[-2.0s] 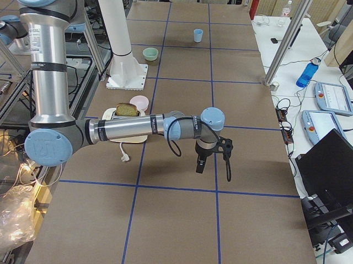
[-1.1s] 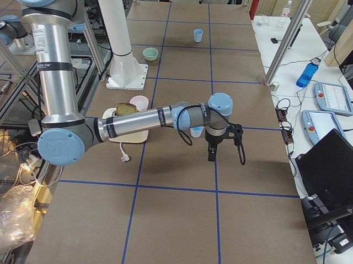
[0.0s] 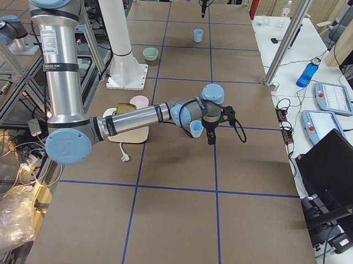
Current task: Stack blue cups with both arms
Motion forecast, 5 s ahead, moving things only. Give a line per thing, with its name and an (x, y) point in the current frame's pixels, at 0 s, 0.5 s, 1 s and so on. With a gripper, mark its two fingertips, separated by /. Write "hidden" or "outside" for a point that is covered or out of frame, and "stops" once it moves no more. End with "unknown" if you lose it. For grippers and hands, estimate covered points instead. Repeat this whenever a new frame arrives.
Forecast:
light blue cup: (198, 36) (198, 36) (198, 36) (198, 36) (198, 36) (198, 36) (198, 36) (203, 38) (203, 47) (198, 59) (196, 68)
right gripper: (212, 145)/(211, 141) (208, 144)/(206, 140) (204, 144)/(202, 140) (203, 144)/(202, 139) (203, 144)/(201, 139) (203, 144)/(201, 139) (203, 144)/(201, 139) (202, 144)/(201, 139) (202, 141)/(200, 136) (203, 138)/(198, 132) (203, 136)/(197, 129)
left gripper: (202, 18)/(203, 16) (201, 22)/(201, 20) (199, 26)/(200, 24) (199, 29)/(199, 27) (198, 32)/(199, 30) (198, 32)/(199, 31) (199, 32)/(199, 31) (203, 34)/(203, 32) (202, 43)/(202, 41) (198, 56)/(198, 54) (195, 65)/(195, 62)

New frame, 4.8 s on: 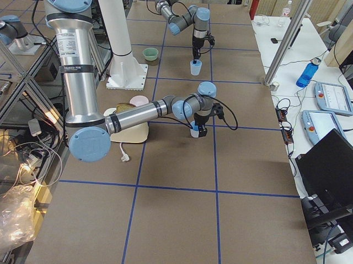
light blue cup: (196, 68) (196, 70) (195, 72) stops
light blue cup: (196, 129) (196, 129) (196, 129) (196, 129) (199, 123) (202, 116) (205, 108) (203, 86) (201, 72) (199, 64) (197, 65)
right gripper: (203, 136)/(197, 129) (202, 136)/(197, 129) (201, 136)/(197, 130) (200, 136)/(197, 131) (202, 129)/(200, 124) (205, 120)/(203, 116) (208, 112)/(207, 109) (205, 90)/(204, 86) (202, 75)/(201, 72) (199, 67)/(199, 64) (198, 67)/(198, 64)
left gripper: (195, 64)/(195, 62) (195, 66)/(195, 63) (195, 68)/(196, 65) (195, 70)/(196, 67) (198, 63)/(199, 61) (202, 56)/(202, 53) (205, 48)/(206, 46) (210, 36)/(211, 34) (211, 30)/(212, 28) stops

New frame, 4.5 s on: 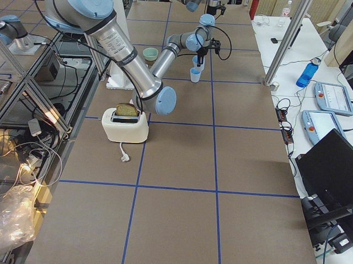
light blue cup: (199, 63) (197, 65) (196, 66) (195, 67) (195, 68) (195, 69) (195, 72) (196, 73) hidden hidden hidden
right gripper: (199, 67)/(199, 63) (198, 68)/(198, 64) (196, 68)/(197, 65) (195, 69)/(196, 66) (195, 70)/(195, 66) (194, 70)/(195, 67) (196, 71)/(197, 67) (203, 80)/(203, 75) (216, 97)/(216, 93) (226, 111)/(226, 107) (217, 136)/(217, 133)
left gripper: (210, 30)/(210, 28) (209, 30)/(210, 28) (209, 30)/(210, 28) (209, 30)/(210, 28) (209, 30)/(210, 28) (209, 30)/(210, 28) (209, 30)/(210, 28) (210, 28)/(210, 26) (211, 24)/(212, 22) (213, 21)/(213, 19) outside

